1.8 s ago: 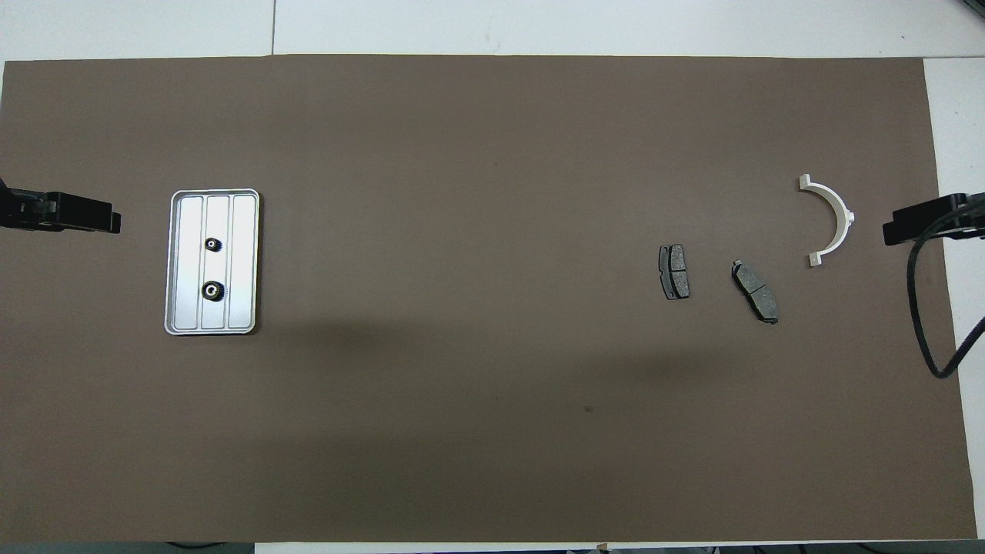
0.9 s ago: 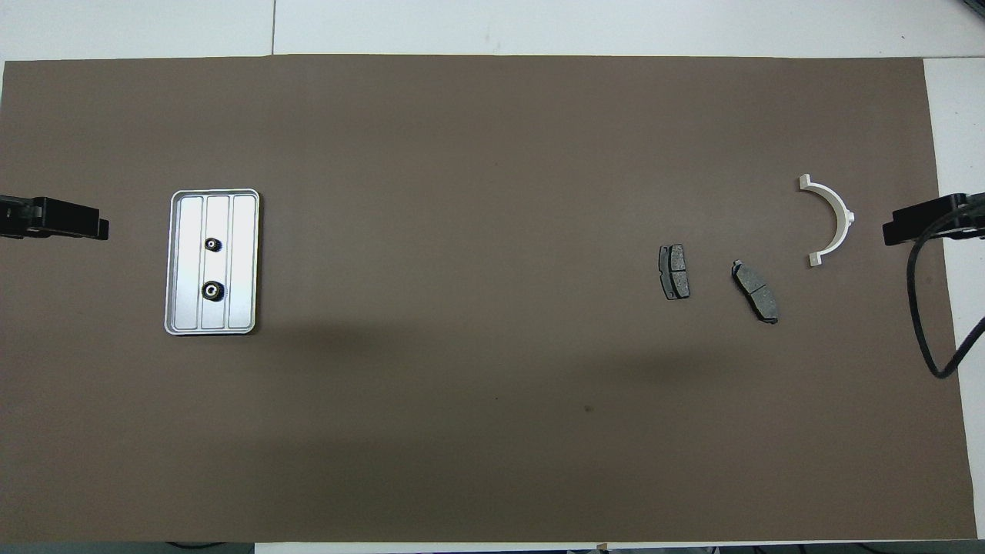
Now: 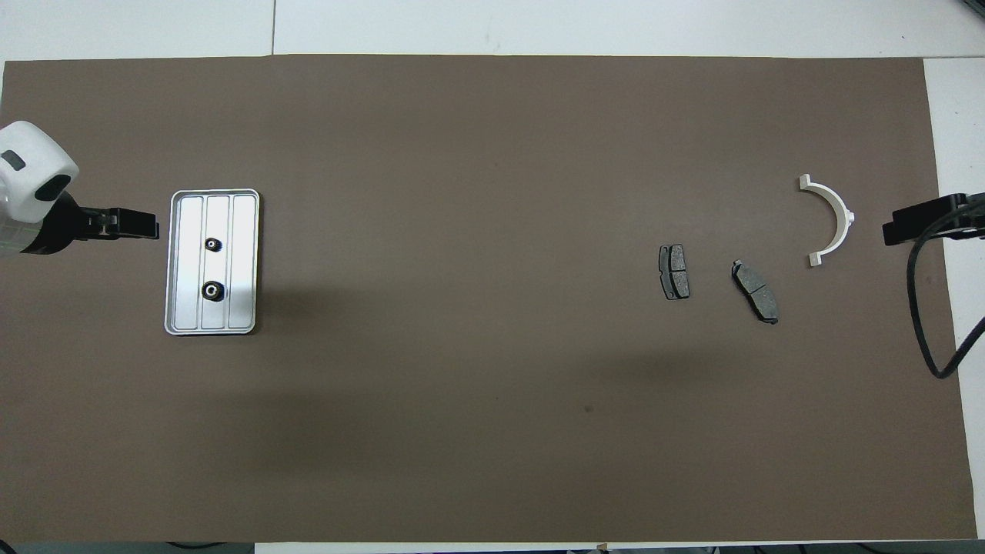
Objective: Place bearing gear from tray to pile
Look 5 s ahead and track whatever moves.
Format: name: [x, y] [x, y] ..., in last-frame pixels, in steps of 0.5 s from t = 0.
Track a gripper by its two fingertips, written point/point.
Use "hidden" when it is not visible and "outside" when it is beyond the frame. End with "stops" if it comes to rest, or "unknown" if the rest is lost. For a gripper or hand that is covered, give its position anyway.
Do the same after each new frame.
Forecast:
large black bearing gear: [212, 291] [212, 291] [212, 291] [212, 291] [212, 291] [212, 291] [211, 288] [291, 265] [390, 246] [436, 246] hidden
robot's left gripper: [150, 228]/[82, 230] [175, 257]/[131, 260] [214, 265]/[180, 265] [223, 273]/[189, 273] [226, 280]/[192, 281] [224, 282]/[196, 283] [220, 284]/[200, 285] [262, 238]/[241, 243] [410, 234]/[389, 238] [453, 245]/[433, 247] [469, 266]/[450, 267]
robot's right gripper: [982, 228]/[893, 234] [972, 226]/[886, 237] [966, 224]/[881, 235] [948, 224]/[865, 235] [889, 220]/[812, 231] [814, 215]/[740, 218] [757, 211]/[686, 207] [737, 209]/[668, 202] [728, 208]/[659, 199] stops

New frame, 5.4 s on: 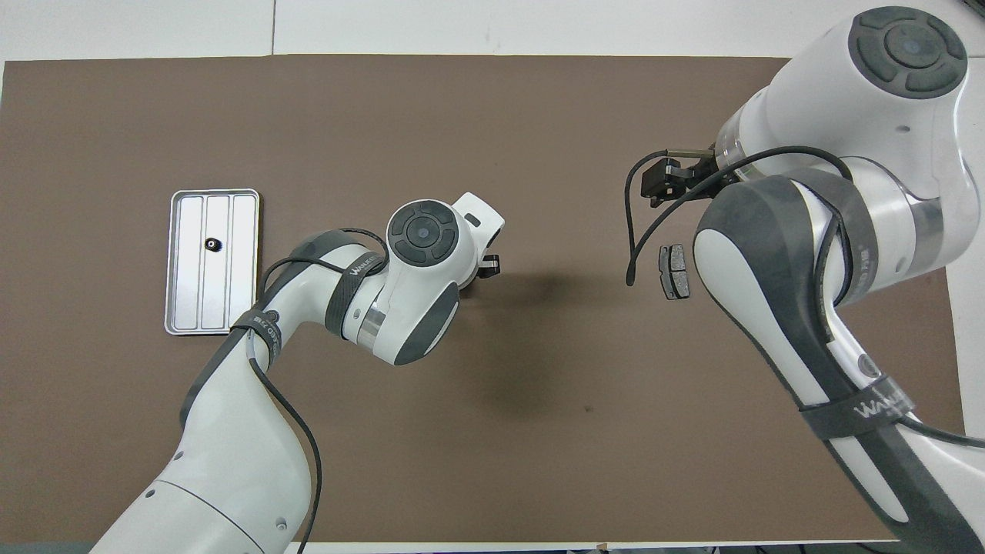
robot's left gripper: [468, 272]/[449, 274] [477, 269]/[437, 274] [411, 235]/[356, 247] [265, 217]/[209, 223] [222, 229]/[175, 231] [228, 235]/[189, 236] [224, 238]/[187, 240] [226, 243]/[193, 244] [226, 241]/[192, 243] [224, 241]/[196, 242] [222, 241]/[209, 242]
robot's right gripper: [726, 208]/[657, 200] [726, 208]/[657, 199] [680, 218]/[613, 203] [570, 234]/[509, 212] [502, 258]/[448, 235] [498, 264]/[449, 241] [485, 280]/[436, 260] [488, 285]/[440, 265] [488, 292]/[440, 273] stops

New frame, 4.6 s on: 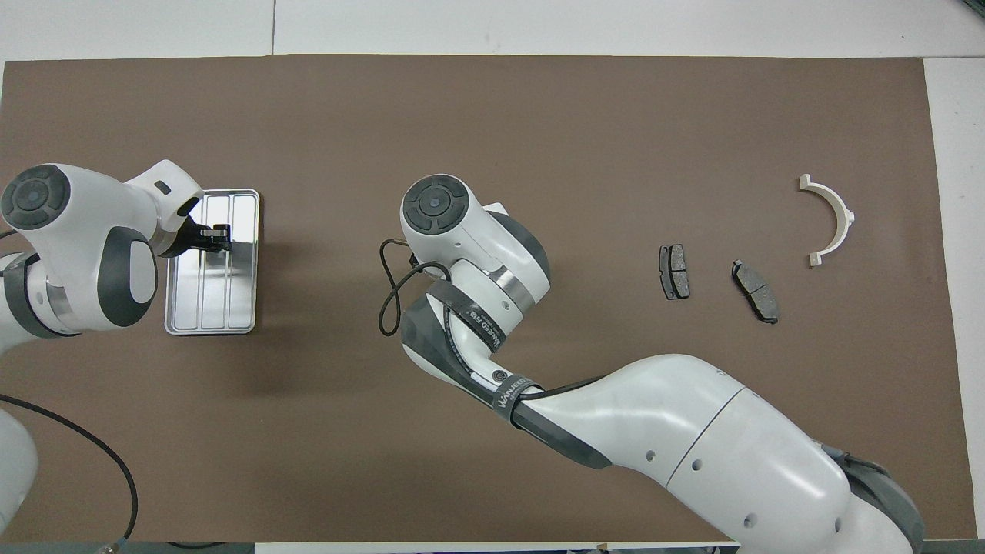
small black bearing gear: [212, 245] [211, 243] [202, 239] [226, 237] [289, 233] [326, 229] hidden hidden hidden hidden [446, 265]
robot's left gripper: [224, 240]/[201, 242] [219, 243]/[206, 244] [197, 237]/[182, 239] [233, 234]/[218, 237] [279, 235]/[264, 239] [393, 234]/[379, 238] [455, 247]/[442, 251] [449, 258]/[437, 262] [452, 260]/[439, 264] [453, 251]/[413, 264] [335, 189]/[276, 215]
robot's right gripper: [486, 291]/[441, 276] [482, 287]/[446, 277] [477, 286]/[452, 279] [476, 284]/[457, 280] [524, 247]/[503, 245] [605, 191]/[582, 191] [737, 132]/[712, 139] [804, 143]/[782, 149] [771, 162]/[751, 166] [750, 159]/[730, 162] [737, 165]/[719, 168]

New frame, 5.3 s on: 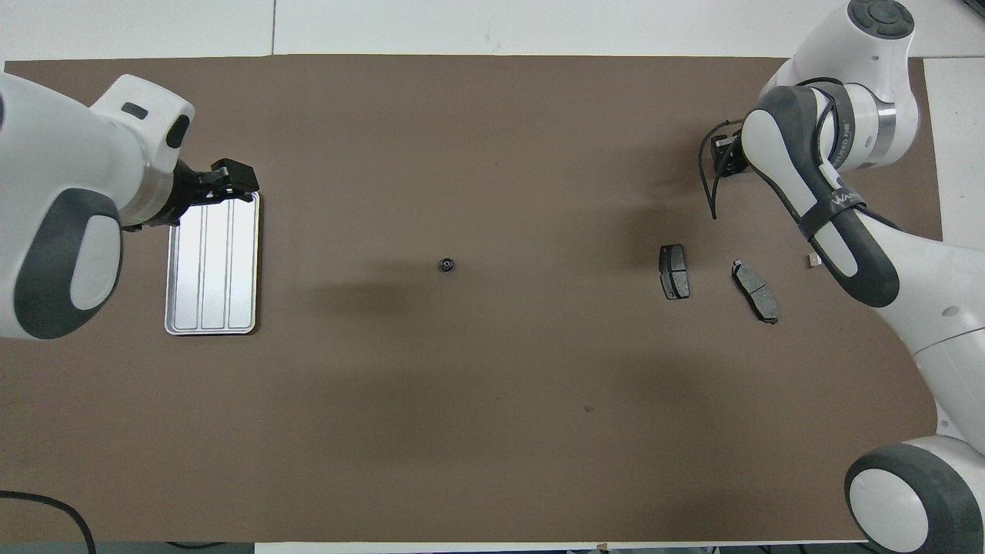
robot's left gripper: [244, 192]/[177, 215] [140, 219]/[63, 237] [110, 219]/[32, 238] [117, 232]/[39, 249] [130, 244]/[54, 261] [148, 245]/[71, 256] [149, 245]/[72, 254] [148, 245]/[71, 254] [143, 244]/[65, 255] stops
robot's right gripper: [737, 166]/[718, 169] [747, 163]/[703, 167] [684, 177]/[624, 176] [564, 219]/[505, 203] [487, 246]/[435, 221] [477, 252]/[428, 228] [471, 269]/[424, 248] [466, 271]/[427, 255] [461, 268]/[434, 256] [455, 264]/[443, 258] [471, 261]/[459, 256]

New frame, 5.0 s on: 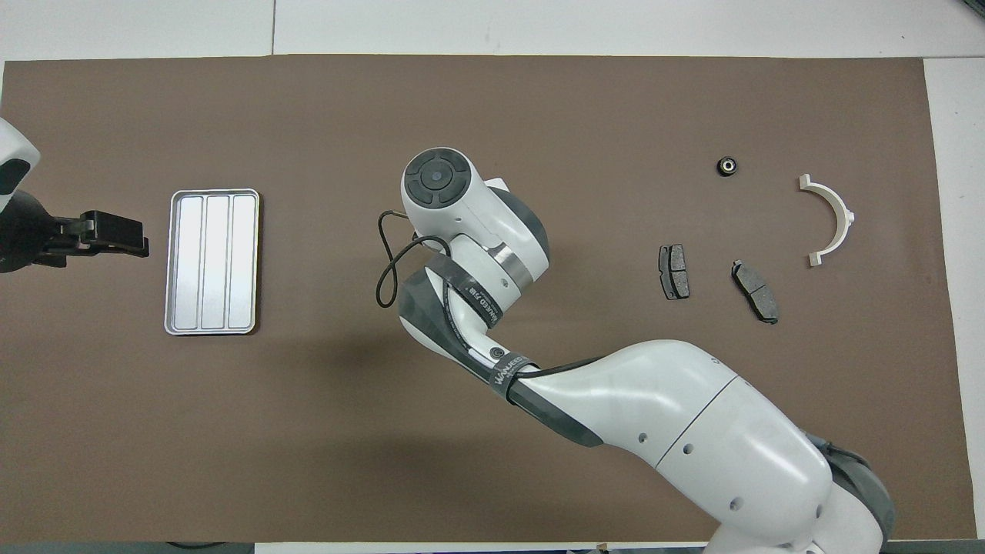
small black bearing gear: hidden hidden [654, 178] [675, 177] stops
robot's right gripper: [469, 261]/[457, 257] [553, 216]/[538, 213] [661, 180]/[645, 180] [684, 176]/[670, 177] [676, 177]/[663, 179] [674, 177]/[662, 178] [676, 177]/[660, 178] [712, 152]/[660, 156] [813, 109]/[742, 117] [916, 133]/[832, 149] [974, 190]/[879, 205]

